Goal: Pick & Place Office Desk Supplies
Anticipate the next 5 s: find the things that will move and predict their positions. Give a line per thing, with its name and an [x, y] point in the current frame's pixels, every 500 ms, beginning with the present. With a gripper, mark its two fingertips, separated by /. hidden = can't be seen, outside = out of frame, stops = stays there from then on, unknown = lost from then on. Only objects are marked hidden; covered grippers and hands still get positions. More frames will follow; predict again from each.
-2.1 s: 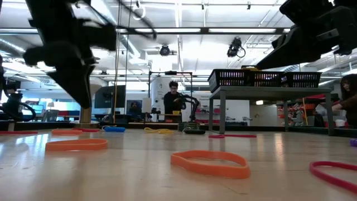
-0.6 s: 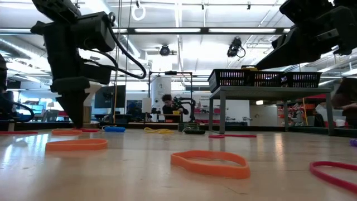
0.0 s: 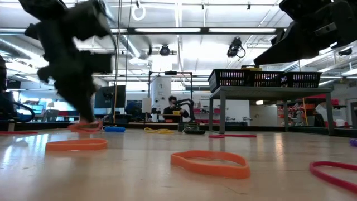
orange rubber band: [85, 127] [170, 90] [187, 101] [189, 103] [201, 80] [217, 52] hidden hidden hidden hidden hidden
robot's left gripper: [92, 122]/[92, 122] [172, 82]/[172, 82] [185, 89]/[185, 89] [185, 89]/[185, 88] [162, 84]/[161, 81] [147, 89]/[146, 87] [146, 92]/[146, 90] [146, 92]/[146, 90] [146, 94]/[145, 92] stops
robot's right gripper: [256, 61]/[255, 61] [238, 71]/[236, 72] [214, 95]/[211, 92] [181, 101]/[183, 99] [199, 89]/[199, 88] [221, 34]/[221, 34] [222, 76]/[224, 75] [225, 76]/[231, 75] [226, 76]/[236, 77] [226, 53]/[230, 55] [240, 62]/[240, 62]

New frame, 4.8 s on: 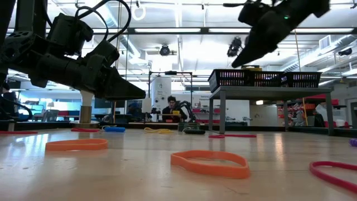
red rubber band: [341, 176] [341, 176] [341, 176] [340, 176] [337, 176] [329, 175] [328, 172] [327, 168] [311, 135] [255, 63] [227, 44]
robot's right gripper: [233, 65]/[232, 65] [247, 81]/[246, 81] [278, 122]/[254, 121] outside/[309, 160] outside/[301, 172] [317, 161]/[279, 152] [297, 166]/[270, 161] [296, 161]/[293, 161] [287, 103]/[286, 103] [237, 4]/[237, 4] [231, 26]/[231, 26]

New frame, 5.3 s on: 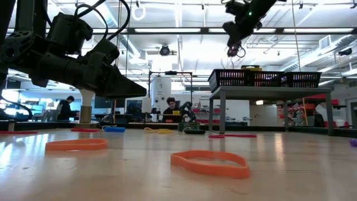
robot's left gripper: [146, 93]/[146, 91] [146, 93]/[146, 91] [146, 93]/[146, 91] [146, 93]/[146, 91] [150, 85]/[150, 81] [163, 72]/[166, 66] [181, 94]/[181, 93] [190, 114]/[190, 114] [175, 127]/[175, 127] [184, 112]/[184, 112] [181, 119]/[181, 119]
robot's right gripper: [228, 44]/[228, 44] [226, 52]/[227, 51] [230, 49]/[232, 50] [244, 59]/[244, 59] [279, 60]/[278, 61] [283, 70]/[283, 70] [282, 69]/[281, 69] stops

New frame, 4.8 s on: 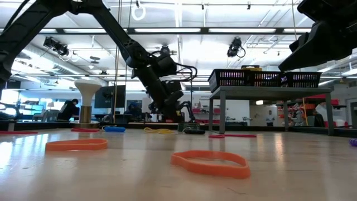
yellow and green Crayola crayon box: [189, 127] [189, 127] [181, 127] [172, 127] [169, 127] [169, 127] [170, 127] [172, 118] [174, 106] [178, 96] [186, 98]
robot's left gripper: [178, 121]/[178, 121] [180, 119]/[180, 119] [176, 124]/[176, 124] [151, 117]/[151, 117] [159, 108]/[162, 107] [161, 121]/[165, 120] [162, 126]/[165, 124] [163, 124]/[163, 124] [165, 100]/[165, 100] [177, 77]/[177, 77] [184, 77]/[184, 77]

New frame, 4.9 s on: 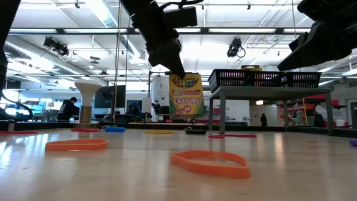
yellow and green Crayola crayon box: [186, 96] [186, 107] [187, 111] [188, 111] [188, 111] [188, 111] [188, 111] [188, 111] [192, 109] [229, 42] [255, 47]
robot's left gripper: [183, 74]/[183, 74] [183, 92]/[183, 92] [186, 91]/[187, 98] [180, 77]/[178, 83] [158, 79]/[157, 81] [131, 74]/[131, 73] [132, 79]/[131, 78] [131, 81]/[131, 79] [131, 82]/[131, 80] [130, 87]/[130, 85] [130, 85]/[129, 83]
robot's right gripper: [280, 67]/[279, 67] [280, 67]/[279, 67] [280, 67]/[279, 67] [280, 67]/[280, 68] [274, 63]/[274, 63] [234, 52]/[233, 56] [192, 62]/[192, 66] [190, 97]/[189, 98] [195, 98]/[193, 98] [231, 36]/[230, 37] [256, 41]/[256, 40]

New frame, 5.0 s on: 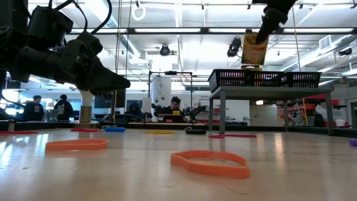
yellow and green Crayola crayon box: [255, 47] [257, 64] [253, 72] [254, 73] stops
robot's right gripper: [256, 41]/[256, 40] [258, 58]/[257, 57] [253, 67]/[252, 65] [255, 66]/[254, 63] [255, 64]/[255, 61] [268, 65]/[268, 65] [261, 70]/[261, 70] [269, 70]/[269, 70] [262, 71]/[262, 70] [261, 73]/[261, 72] [255, 82]/[255, 82]

